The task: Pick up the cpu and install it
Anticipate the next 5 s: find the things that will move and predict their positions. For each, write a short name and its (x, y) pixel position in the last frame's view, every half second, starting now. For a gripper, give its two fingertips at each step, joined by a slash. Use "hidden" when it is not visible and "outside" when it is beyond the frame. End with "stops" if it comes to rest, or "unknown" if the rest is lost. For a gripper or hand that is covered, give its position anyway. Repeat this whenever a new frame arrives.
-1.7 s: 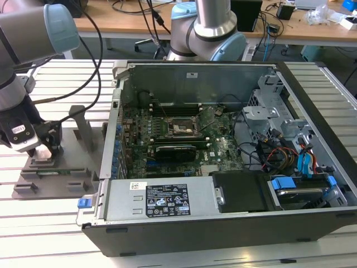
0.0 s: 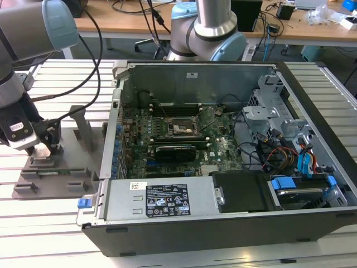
silver CPU in gray holder: (41, 151) (41, 150) (40, 149) (39, 148) (39, 147) (39, 146) (38, 146) (38, 145) (37, 144) stops
gripper: (54, 153)/(34, 154) (53, 152)/(33, 153) (53, 151)/(33, 152) (53, 151)/(32, 152) (52, 150)/(32, 151) (52, 149)/(32, 151) (51, 149)/(31, 150) (51, 148)/(31, 149) (51, 147)/(30, 149) stops

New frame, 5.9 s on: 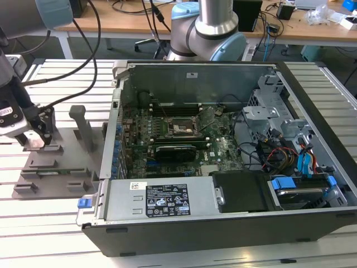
silver CPU in gray holder: (35, 141) (34, 140) (33, 139) (33, 138) (32, 138) (32, 137) (31, 136) (31, 135) (30, 134) (29, 133) (28, 132)
gripper: (49, 144)/(27, 145) (48, 143)/(27, 144) (48, 142)/(26, 144) (47, 142)/(26, 143) (47, 141)/(26, 142) (47, 140)/(25, 142) (46, 140)/(25, 141) (46, 139)/(24, 140) (45, 138)/(24, 139) (45, 137)/(23, 138) (44, 136)/(22, 137)

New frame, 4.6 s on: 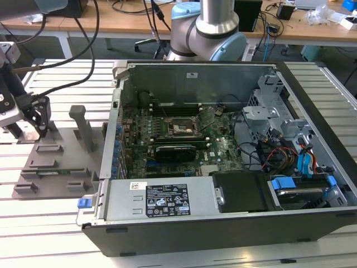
silver CPU in gray holder: (28, 133) (27, 131) (26, 130) (25, 129) (24, 127) (23, 125) (22, 124) (21, 123) (21, 122) (20, 121) (19, 119)
gripper: (44, 137)/(22, 138) (44, 135)/(21, 137) (43, 134)/(21, 136) (42, 133)/(20, 134) (41, 132)/(19, 133) (40, 129)/(17, 130) (39, 128)/(16, 129) (39, 127)/(16, 128) (38, 127)/(15, 128) (37, 125)/(14, 126) (36, 123)/(13, 124)

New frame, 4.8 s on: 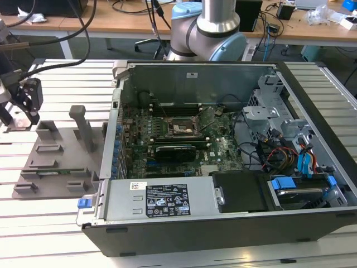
silver CPU in gray holder: (20, 120) (18, 118) (17, 117) (16, 116) (16, 115) (15, 114) (14, 112) (13, 110) (12, 109) (11, 107) (9, 104)
gripper: (37, 124)/(13, 125) (36, 123)/(12, 124) (35, 122)/(11, 123) (35, 121)/(10, 122) (34, 119)/(9, 120) (33, 118)/(9, 119) (32, 117)/(8, 118) (31, 115)/(7, 116) (30, 114)/(5, 114) (29, 112)/(4, 113) (28, 110)/(3, 111)

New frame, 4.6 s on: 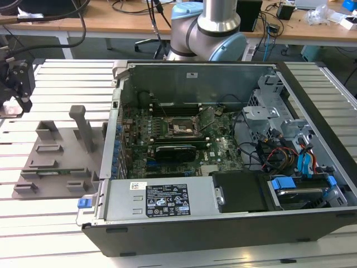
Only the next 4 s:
silver CPU in gray holder: (11, 107) (9, 103) (6, 99) (4, 95) (2, 91) (0, 87) (0, 85) (1, 85) (4, 85)
gripper: (29, 112)/(4, 112) (28, 110)/(2, 110) (26, 107)/(0, 107) (23, 102)/outside (20, 96)/outside (17, 92)/outside (16, 90)/outside (16, 90)/outside (21, 90)/outside

